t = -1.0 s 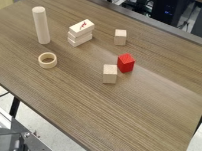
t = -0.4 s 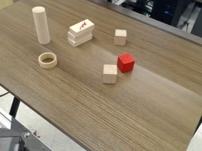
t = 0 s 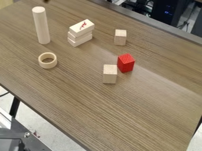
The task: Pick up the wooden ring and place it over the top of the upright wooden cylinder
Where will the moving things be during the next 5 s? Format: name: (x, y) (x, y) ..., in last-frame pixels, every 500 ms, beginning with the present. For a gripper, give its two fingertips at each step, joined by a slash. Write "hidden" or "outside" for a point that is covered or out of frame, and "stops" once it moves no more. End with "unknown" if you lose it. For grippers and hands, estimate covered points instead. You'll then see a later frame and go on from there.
wooden ring: (48, 61) (48, 61) (48, 61) (48, 61) (48, 61) (48, 61) (50, 61) (55, 39) (48, 13) (38, 5) (39, 0)
black robot gripper: (21, 0)/(46, 2) (23, 20)/(47, 24) (25, 40)/(48, 45) (30, 50)/(52, 55) (38, 54)/(60, 58) (37, 58)/(58, 65) (39, 60)/(57, 66) (42, 39)/(60, 43) (33, 12)/(53, 14) (25, 3)/(44, 7) (26, 0)/(45, 2)

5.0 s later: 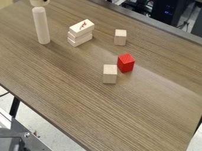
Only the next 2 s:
wooden ring: (39, 0) (36, 1) (35, 3) (36, 5) (36, 6)
black robot gripper: (26, 0)/(45, 2) (23, 1)/(42, 3) (23, 3)/(41, 6) (23, 4)/(42, 7) (23, 5)/(42, 8)

